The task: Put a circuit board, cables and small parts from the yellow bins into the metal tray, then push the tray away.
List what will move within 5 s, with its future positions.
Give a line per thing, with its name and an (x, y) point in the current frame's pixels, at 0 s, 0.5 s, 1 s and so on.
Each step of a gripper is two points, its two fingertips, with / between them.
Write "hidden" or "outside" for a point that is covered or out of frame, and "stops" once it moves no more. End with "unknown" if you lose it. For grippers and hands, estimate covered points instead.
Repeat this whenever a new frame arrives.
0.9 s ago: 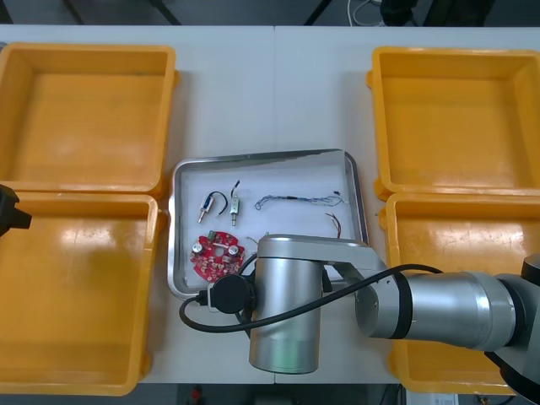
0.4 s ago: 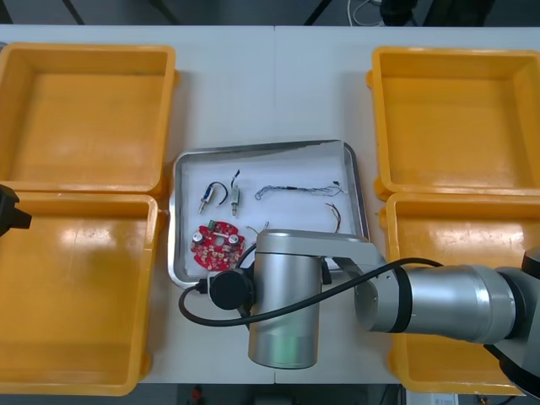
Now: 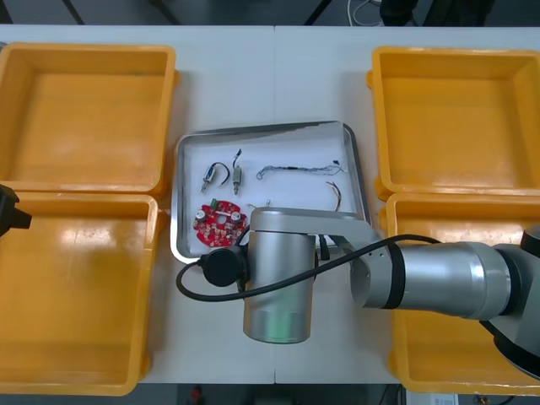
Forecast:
metal tray: (270, 192) (278, 157) (275, 136) (273, 118) (271, 100) (269, 85) stops
red circuit board: (220, 224) (228, 186) (225, 162) (224, 143) (223, 123) (222, 108) stops
blue and white cable: (300, 170) (310, 141) (307, 121) (306, 105) (305, 89) (303, 76) (299, 75) stops
red and yellow cable: (296, 208) (304, 175) (300, 153) (297, 136) (295, 119) (293, 106) stops
small metal part with looped wire: (213, 175) (225, 141) (223, 121) (223, 102) (224, 83) (224, 69) (220, 70) stops
small metal part with wavy wire: (237, 173) (249, 140) (246, 119) (246, 101) (246, 83) (246, 69) (242, 69) stops
robot's right gripper: (277, 259)/(277, 251) (285, 221)/(285, 214) (281, 195)/(281, 189) (276, 172)/(276, 166) (271, 152)/(271, 146) (268, 139)/(269, 133) (265, 138)/(266, 131) (270, 150)/(271, 124) (251, 183)/(257, 155) (306, 203)/(320, 175) (364, 190)/(391, 172)

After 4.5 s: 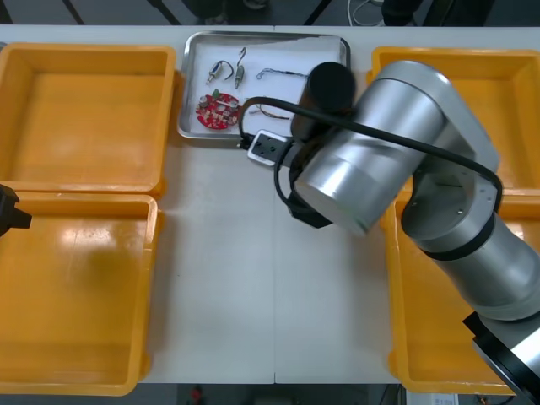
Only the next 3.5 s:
robot's right gripper: (306, 203)/(320, 175) (364, 190)/(391, 172) (451, 207)/(483, 203) (510, 247)/outside (516, 253)/outside (515, 247)/outside stops

